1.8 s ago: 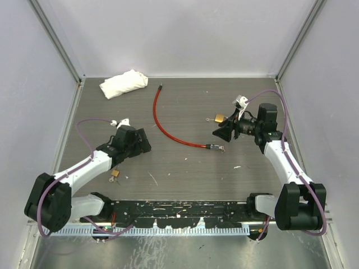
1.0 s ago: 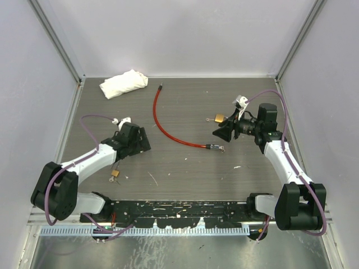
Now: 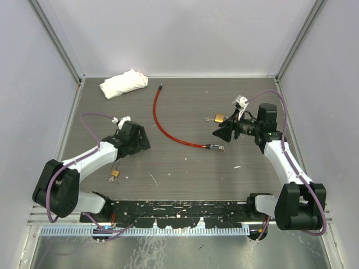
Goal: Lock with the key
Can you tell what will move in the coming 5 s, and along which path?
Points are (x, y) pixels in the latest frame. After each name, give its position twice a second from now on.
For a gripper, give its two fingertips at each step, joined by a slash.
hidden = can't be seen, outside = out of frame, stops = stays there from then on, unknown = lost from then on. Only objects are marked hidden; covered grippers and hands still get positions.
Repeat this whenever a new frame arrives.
black padlock: hidden (141, 139) (141, 139) (141, 139) (141, 139) (140, 144) (152, 154) (164, 159) (171, 162) (173, 161) (176, 159)
robot's left gripper: (129, 152)/(147, 145) (128, 148)/(146, 142) (128, 140)/(144, 135) (127, 141)/(140, 135) (129, 139)/(138, 135) (130, 145)/(139, 141) (143, 153)/(152, 147) (157, 158)/(165, 153) (164, 162)/(172, 156) (165, 162)/(173, 156) (168, 161)/(175, 154)
robot's right gripper: (213, 132)/(219, 125) (213, 133)/(219, 125) (213, 133)/(219, 125) (213, 133)/(219, 126) (213, 133)/(219, 126) (213, 134)/(218, 126) (209, 140)/(213, 129) (204, 151)/(206, 134) (201, 158)/(201, 141) (198, 161)/(197, 144) (193, 167)/(191, 151)

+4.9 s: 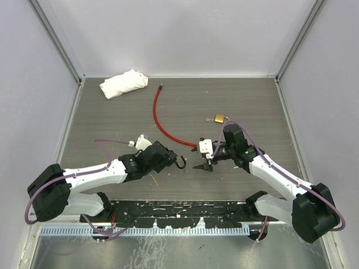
black padlock: (176, 160) (179, 157) (180, 159) (181, 158) (181, 157) (182, 157) (184, 159) (186, 163) (186, 165) (188, 167) (190, 167)
robot's left gripper: (168, 162)/(175, 155) (171, 160)/(178, 153) (172, 163)/(179, 155) (174, 161)/(180, 153) (175, 159)/(181, 150) (178, 158)/(183, 149) (176, 163)/(184, 149) (168, 162)/(180, 157) (168, 157)/(180, 172) (178, 162)/(185, 179) (192, 160)/(194, 174)
robot's right gripper: (193, 167)/(192, 151) (190, 168)/(188, 152) (188, 167)/(186, 155) (187, 165)/(186, 157) (187, 162)/(187, 159) (188, 161)/(188, 158) (188, 158)/(189, 155) (189, 158)/(189, 156) (189, 158)/(189, 156) (190, 161)/(190, 159) (190, 162)/(190, 160)

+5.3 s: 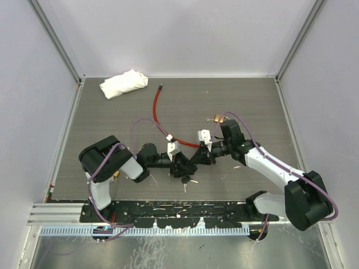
black-headed keys: (187, 180) (187, 180) (181, 179) (179, 179) (179, 179) (180, 180) stops
robot's left gripper: (193, 164)/(194, 172) (191, 164)/(192, 169) (182, 167)/(184, 172) (182, 166)/(184, 171) (182, 166)/(184, 171) (177, 162)/(182, 178) (182, 162)/(187, 174) (189, 165)/(191, 172) (190, 168)/(191, 173) (187, 166)/(188, 172) (186, 165)/(187, 171)
robot's right gripper: (191, 162)/(190, 160) (192, 161)/(191, 158) (194, 164)/(192, 150) (192, 169)/(190, 161) (190, 165)/(189, 163) (192, 165)/(192, 163) (193, 166)/(193, 164) (193, 166)/(193, 164) (193, 165)/(193, 164) (190, 168)/(189, 166) (186, 167)/(186, 165)

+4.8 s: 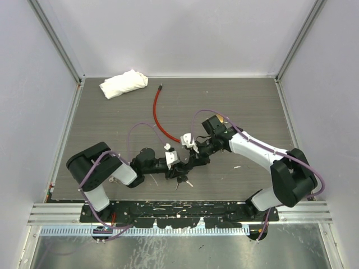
robot's right gripper: (188, 167)/(188, 165) (179, 165)/(178, 163) (190, 164)/(189, 156) (194, 162)/(193, 154) (194, 162)/(193, 160) (191, 163)/(190, 161) (190, 165)/(190, 163) (187, 166)/(187, 164) (184, 166)/(184, 165) (193, 163)/(193, 146) (201, 165)/(199, 156)

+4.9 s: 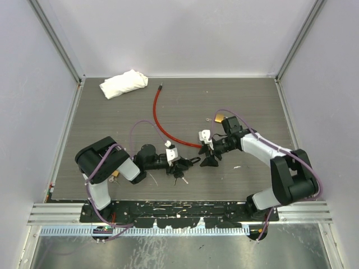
black padlock: (188, 163) (188, 163) (188, 163) (186, 162) (182, 160) (179, 160) (176, 161) (178, 164) (180, 167) (182, 169) (183, 168)
black-headed keys: (179, 176) (179, 176) (179, 176) (179, 175) (178, 174) (175, 175) (171, 175) (172, 177) (173, 179) (174, 181) (176, 182)
robot's left gripper: (187, 162)/(188, 167) (187, 162)/(188, 167) (187, 162)/(188, 167) (186, 162)/(187, 167) (183, 160)/(185, 165) (181, 160)/(183, 165) (178, 163)/(179, 168) (177, 163)/(178, 168) (175, 159)/(181, 171) (176, 161)/(180, 171) (183, 169)/(184, 173)
robot's right gripper: (200, 165)/(199, 154) (199, 161)/(199, 156) (198, 159)/(198, 159) (194, 159)/(194, 158) (189, 155)/(189, 155) (186, 157)/(186, 156) (178, 162)/(178, 161) (179, 159)/(179, 159) (186, 164)/(186, 163) (190, 165)/(190, 164) (192, 167)/(191, 163)

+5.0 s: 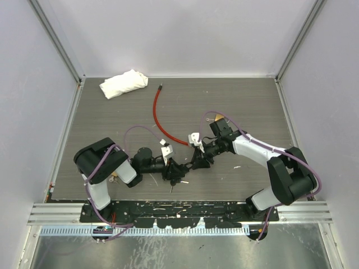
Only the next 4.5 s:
black padlock: (183, 168) (182, 169) (185, 171) (186, 170) (191, 167) (192, 167) (192, 167) (193, 168) (194, 166) (200, 153)
black-headed keys: (176, 182) (176, 182) (176, 182) (177, 181) (182, 178) (183, 178) (183, 179) (183, 179) (182, 178) (180, 174)
robot's left gripper: (183, 169)/(184, 173) (181, 169)/(182, 174) (183, 170)/(185, 175) (183, 169)/(186, 176) (178, 166)/(184, 177) (177, 165)/(183, 176) (177, 168)/(182, 175) (182, 166)/(185, 171) (183, 170)/(184, 171) (179, 169)/(180, 170)
robot's right gripper: (192, 168)/(191, 162) (198, 170)/(195, 158) (193, 177)/(190, 166) (190, 167)/(190, 167) (197, 164)/(197, 163) (198, 164)/(198, 163) (199, 164)/(198, 163) (199, 164)/(198, 163) (199, 163)/(199, 162) (206, 154)/(206, 153)

